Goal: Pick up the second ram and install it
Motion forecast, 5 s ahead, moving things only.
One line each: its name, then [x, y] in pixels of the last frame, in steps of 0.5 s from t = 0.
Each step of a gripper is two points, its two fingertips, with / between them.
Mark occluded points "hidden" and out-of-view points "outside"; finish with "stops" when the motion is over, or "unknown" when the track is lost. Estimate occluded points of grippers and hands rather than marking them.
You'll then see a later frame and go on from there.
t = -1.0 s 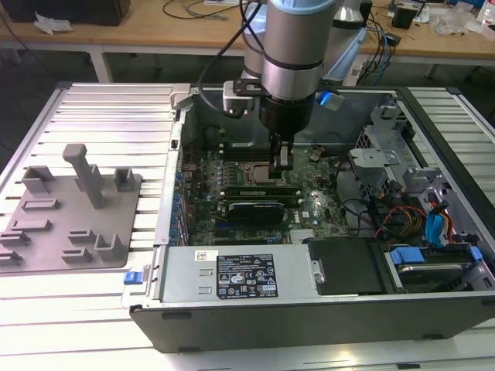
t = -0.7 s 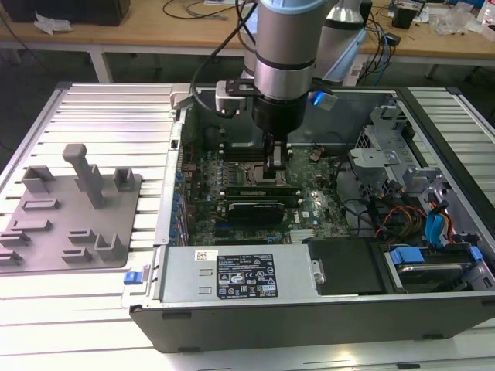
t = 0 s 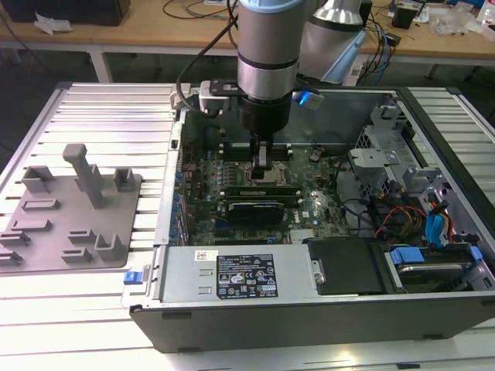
gripper: [256, 184]/[256, 184] [249, 185]/[249, 185] [249, 187]/[249, 187] [249, 188]/[249, 188] [248, 192]/[248, 192] [248, 193]/[248, 193] [247, 194]/[247, 194] [247, 195]/[247, 195] [248, 185]/[248, 185] [249, 177]/[249, 177] [254, 177]/[254, 177]

